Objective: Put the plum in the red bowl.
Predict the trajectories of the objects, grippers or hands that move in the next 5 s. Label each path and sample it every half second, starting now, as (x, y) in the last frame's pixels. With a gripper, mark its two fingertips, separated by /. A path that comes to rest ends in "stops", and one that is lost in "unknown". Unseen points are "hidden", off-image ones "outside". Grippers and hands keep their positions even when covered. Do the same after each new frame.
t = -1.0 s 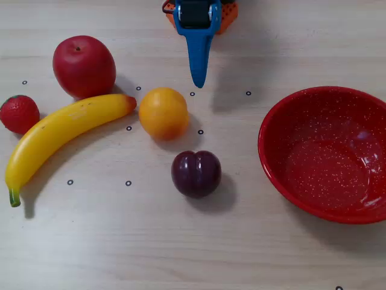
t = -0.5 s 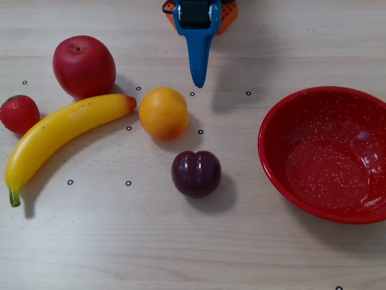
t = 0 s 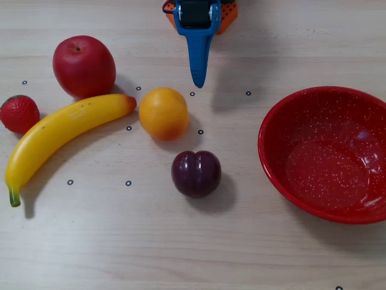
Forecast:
dark purple plum: (197, 174) (197, 174) (197, 174) (197, 174) (197, 177) (197, 183) (201, 188) (207, 190) (206, 192) (206, 181) (209, 139)
blue robot gripper: (200, 87)/(200, 82) (200, 87)/(200, 82) (197, 85)/(197, 81) (196, 123)/(197, 112) (200, 167)/(200, 142) (207, 199)/(204, 159) (211, 219)/(207, 170) (212, 221)/(208, 171) (213, 221)/(208, 172) (213, 211)/(208, 164) (218, 169)/(210, 129)

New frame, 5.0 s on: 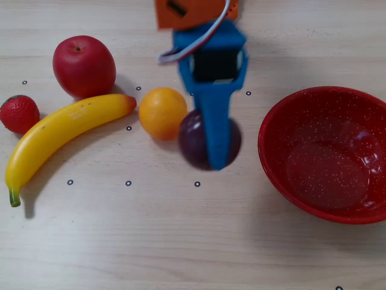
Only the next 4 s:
dark purple plum: (209, 139) (345, 74) (366, 108) (356, 156) (341, 185) (337, 182) (342, 188) stops
blue robot gripper: (218, 169)/(210, 129) (379, 92)/(319, 61) (385, 118)/(343, 94) (381, 160)/(336, 128) (362, 152)/(327, 128) (310, 105)/(297, 96) (229, 66)/(226, 61) (196, 52)/(197, 50) (185, 75)/(186, 71)

